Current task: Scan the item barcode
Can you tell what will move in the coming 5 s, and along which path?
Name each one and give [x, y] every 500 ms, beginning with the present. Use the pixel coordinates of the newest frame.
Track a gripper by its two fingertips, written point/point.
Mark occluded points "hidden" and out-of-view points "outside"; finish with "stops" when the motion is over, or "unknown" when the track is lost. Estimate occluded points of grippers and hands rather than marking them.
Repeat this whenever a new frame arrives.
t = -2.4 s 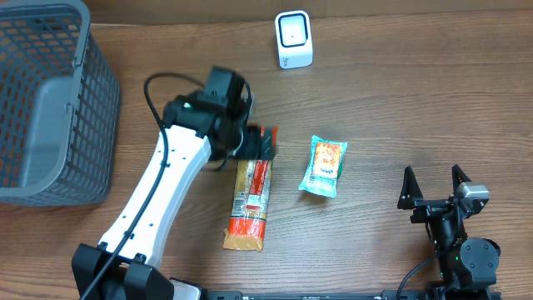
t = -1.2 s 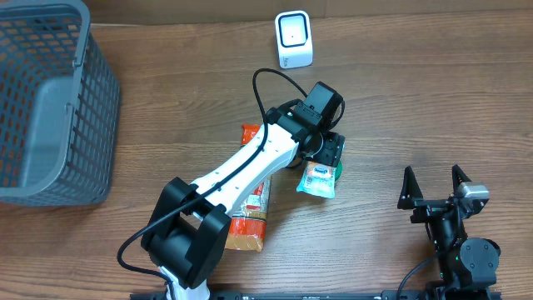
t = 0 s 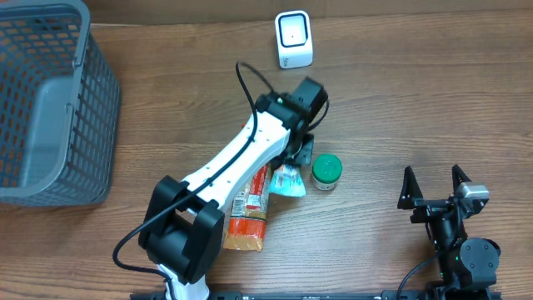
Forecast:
teal snack packet: [289, 173] [288, 180] [286, 187] stops
robot's left gripper: [286, 161]/[293, 161] [274, 175]/[303, 176] [269, 168]/[300, 168] [246, 130]/[284, 126] [151, 145]/[191, 131] [122, 145]/[160, 127] [158, 149]/[177, 139] [154, 172]/[181, 159] [143, 190]/[177, 169] [154, 178]/[187, 164] [155, 177]/[188, 163]

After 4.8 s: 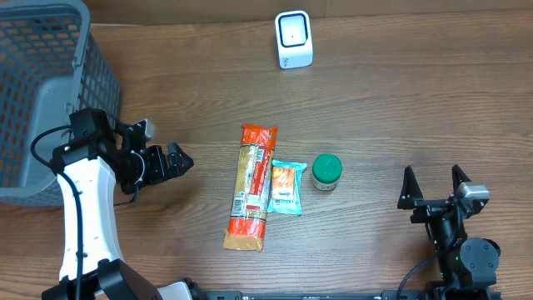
robot's right gripper: [409, 169]/[453, 167] [409, 169]/[453, 167] [409, 169]/[453, 167] [409, 169]/[453, 167] [409, 169]/[453, 167] [409, 169]/[453, 167] [409, 169]/[453, 167] [409, 169]/[453, 167] [409, 169]/[453, 167] [393, 175]/[435, 165] [399, 173]/[437, 166]

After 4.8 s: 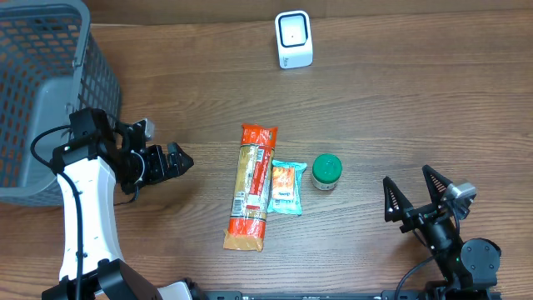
small jar with green lid: [326, 172] [326, 172] [326, 172] [326, 172] [326, 172] [326, 172] [341, 172] [341, 172] [340, 172] stops
robot's right gripper: [387, 179]/[424, 167] [430, 147]/[475, 151] [381, 116]/[419, 136] [334, 141]/[373, 157] [320, 156]/[360, 168] [310, 164]/[348, 176] [321, 159]/[361, 170] [324, 154]/[364, 166] [326, 164]/[366, 173] [327, 172]/[366, 181] [329, 174]/[356, 179]

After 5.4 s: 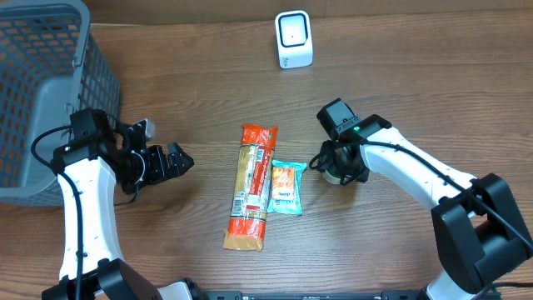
robot's right gripper: [326, 166]/[351, 172] [319, 157]/[350, 171] [322, 161]/[346, 173] [318, 164]/[355, 175] [321, 146]/[361, 157] [324, 151]/[361, 168] [325, 159]/[361, 166] [327, 159]/[356, 163] [321, 161]/[360, 164] [324, 164]/[355, 166] [325, 164]/[354, 165]

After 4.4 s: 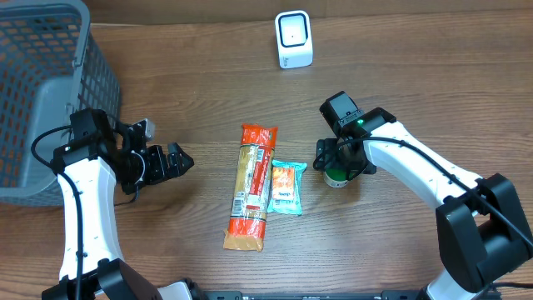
small jar with green lid: [336, 169] [336, 169] [336, 169] [337, 170] [338, 170] [338, 169] [336, 157] [336, 154] hidden hidden hidden
robot's right gripper: [323, 164]/[356, 166] [325, 164]/[354, 165] [323, 162]/[354, 164] [324, 169]/[354, 171] [326, 172]/[354, 172] [327, 170]/[352, 170] [326, 165]/[351, 163] [323, 157]/[347, 153] [323, 100]/[351, 97] [310, 51]/[339, 47] [290, 31]/[314, 27]

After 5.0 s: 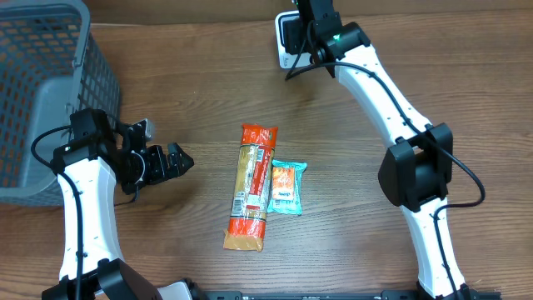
small jar with green lid: hidden hidden hidden [292, 8] hidden hidden hidden hidden hidden [450, 148] [452, 148]
robot's right gripper: [290, 31]/[314, 27] [283, 0]/outside [281, 5]/[304, 2] [287, 5]/[310, 2] [287, 2]/outside outside outside [401, 61]/[431, 61] [432, 130]/[457, 138] [430, 140]/[467, 153] [431, 91]/[472, 107]

